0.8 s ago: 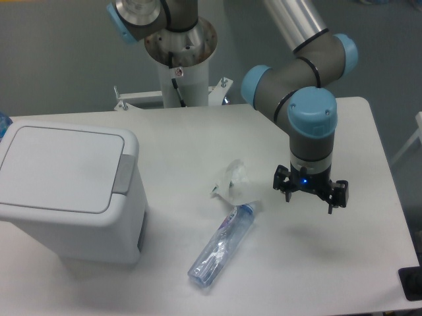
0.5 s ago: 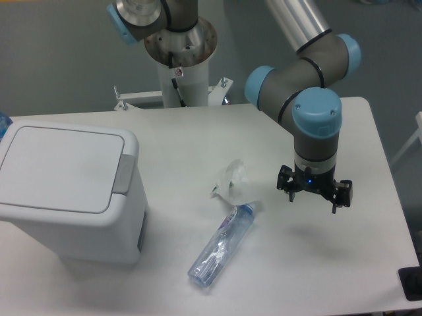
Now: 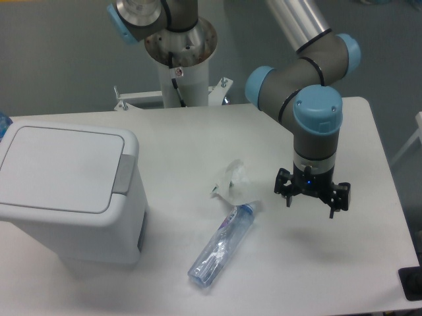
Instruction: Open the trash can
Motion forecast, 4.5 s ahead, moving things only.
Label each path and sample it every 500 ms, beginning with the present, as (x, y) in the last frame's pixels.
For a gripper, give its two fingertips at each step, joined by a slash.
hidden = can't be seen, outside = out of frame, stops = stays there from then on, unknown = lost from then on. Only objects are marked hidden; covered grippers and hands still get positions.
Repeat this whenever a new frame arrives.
white trash can lid: (62, 169) (62, 169) (62, 169) (62, 169) (62, 169) (42, 160) (22, 151) (7, 144) stops
black two-finger gripper: (288, 207)/(332, 218) (266, 222)/(311, 228) (227, 212)/(274, 220) (188, 203)/(238, 212) (149, 194)/(202, 203) (141, 190)/(193, 201) (132, 185)/(183, 198) (139, 183)/(189, 196) (196, 187)/(245, 197) (253, 190)/(302, 197)

